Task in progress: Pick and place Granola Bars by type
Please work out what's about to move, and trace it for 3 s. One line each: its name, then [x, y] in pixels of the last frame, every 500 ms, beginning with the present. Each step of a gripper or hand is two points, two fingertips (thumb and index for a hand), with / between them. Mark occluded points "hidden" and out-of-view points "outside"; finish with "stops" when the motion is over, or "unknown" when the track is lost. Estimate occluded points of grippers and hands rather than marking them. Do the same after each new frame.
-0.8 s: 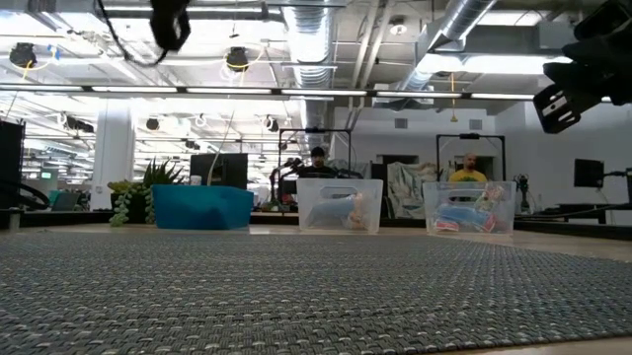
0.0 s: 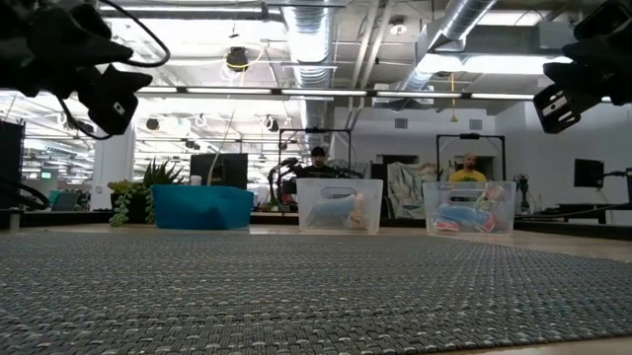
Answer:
gray woven placemat: [291, 282] [291, 282] [291, 282] [302, 286] [318, 291] stops
human hand: outside outside outside [284, 47]/[359, 102] [235, 65]/[321, 99] outside outside
robot's left gripper: [151, 77]/[134, 54] [138, 37]/[115, 18] [135, 60]/[109, 47] stops

